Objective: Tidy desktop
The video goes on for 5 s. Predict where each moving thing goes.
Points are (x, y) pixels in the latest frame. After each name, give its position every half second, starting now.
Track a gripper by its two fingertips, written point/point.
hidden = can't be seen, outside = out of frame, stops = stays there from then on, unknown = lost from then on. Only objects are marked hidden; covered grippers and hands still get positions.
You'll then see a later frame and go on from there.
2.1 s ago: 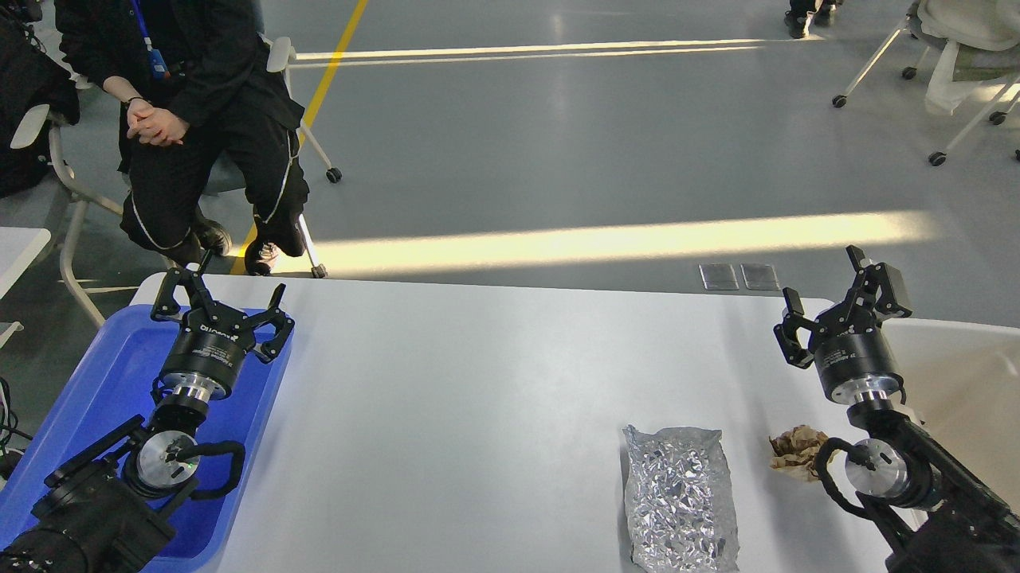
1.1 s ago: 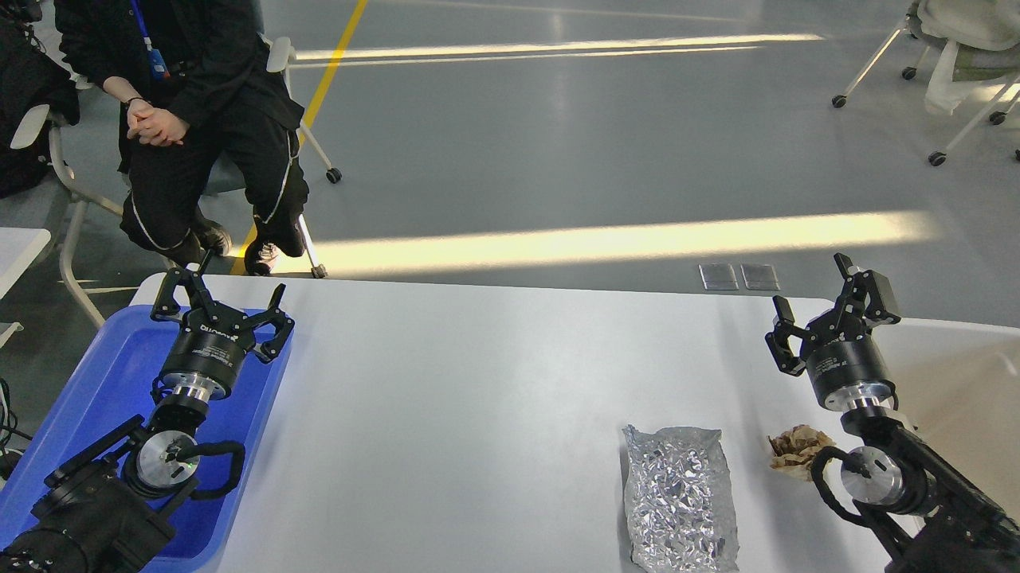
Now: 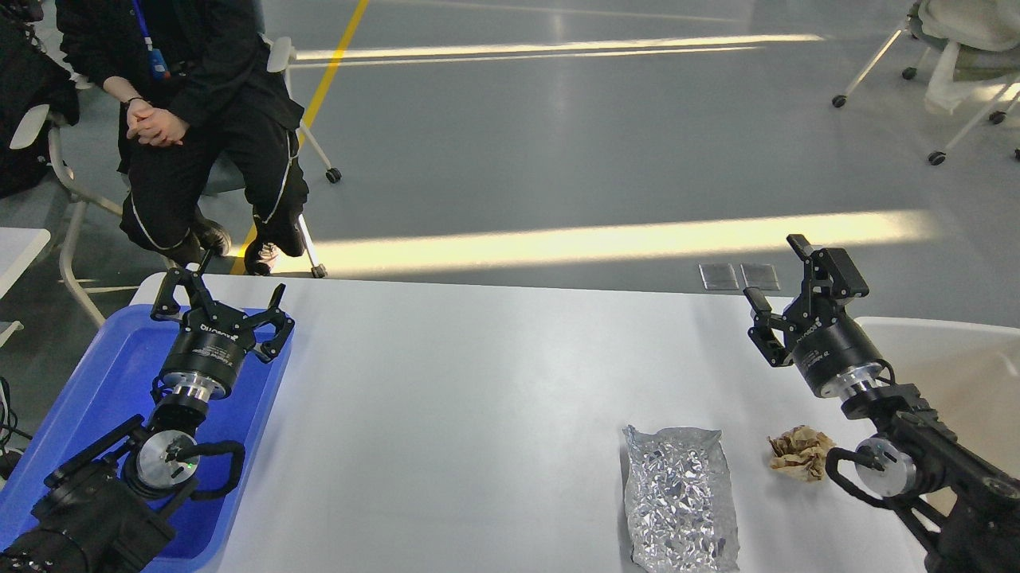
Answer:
silver foil bag: (681, 503) (681, 503) (681, 503) (681, 503) (681, 503) (681, 503) (686, 507) (694, 496) (762, 411) (810, 311) (851, 248)
robot's right gripper: (803, 230)/(762, 277) (761, 238)/(757, 291) (730, 328)/(775, 353) (712, 429)/(765, 432) (694, 457)/(746, 461) (704, 479)/(704, 479) (710, 477)/(710, 477) (716, 471)/(716, 471) (785, 379)/(785, 379) (845, 269)/(845, 269) (888, 232)/(888, 232)

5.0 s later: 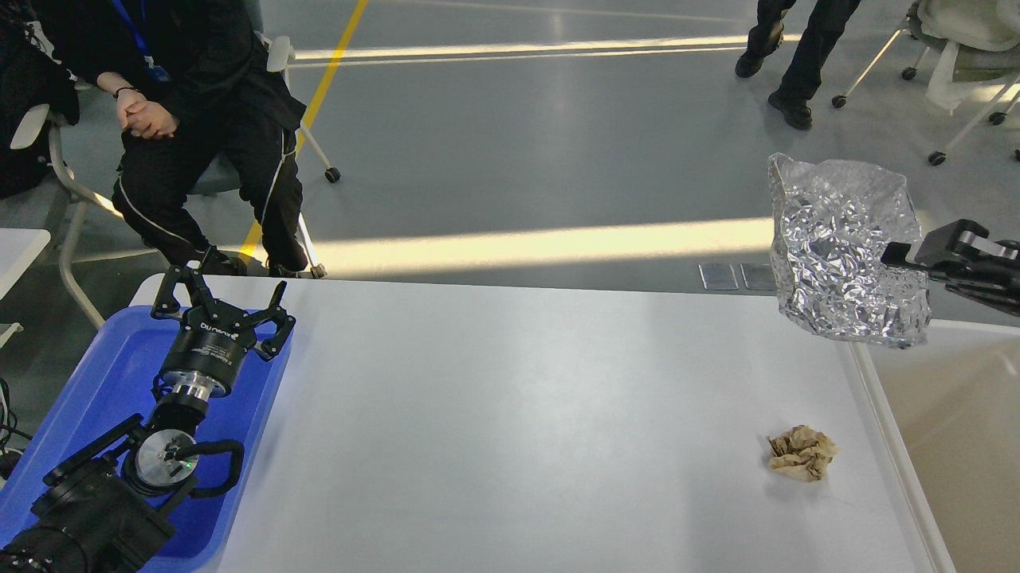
silver foil bag: (846, 250) (905, 222) (961, 251) (978, 320) (986, 379) (992, 432) (1000, 441) (996, 431) hidden hidden hidden
robot's right gripper: (885, 233)/(885, 233) (936, 234)/(936, 234) (997, 282)/(997, 282) (1015, 351)/(1015, 351) outside outside outside outside outside (1013, 343)/(996, 404) (934, 285)/(894, 337)

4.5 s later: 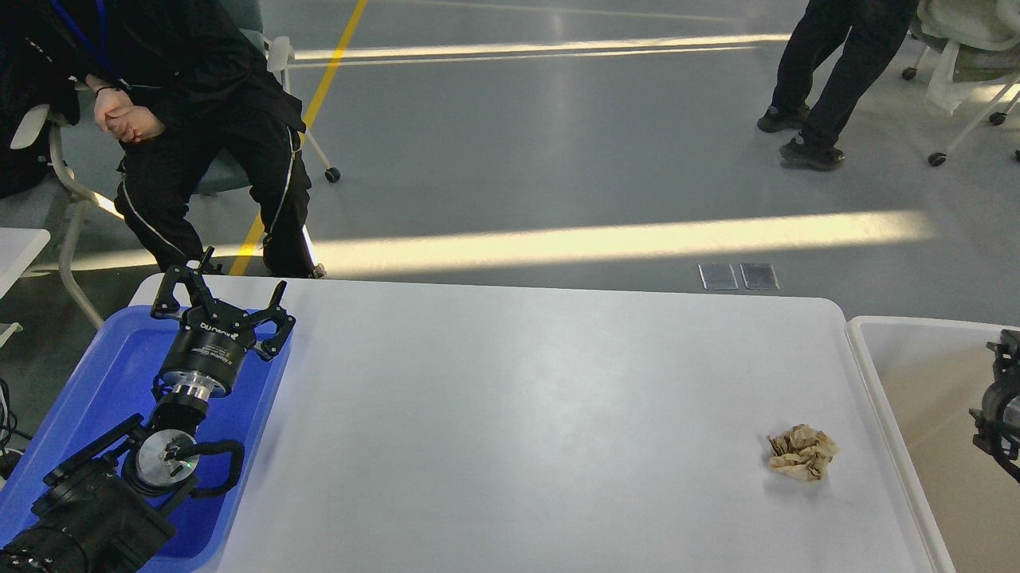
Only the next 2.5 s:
robot's right gripper: (1009, 340)/(992, 401) (930, 283)/(889, 335) (836, 260)/(782, 301) (800, 269)/(748, 308) (812, 257)/(759, 297) (848, 242)/(784, 275)

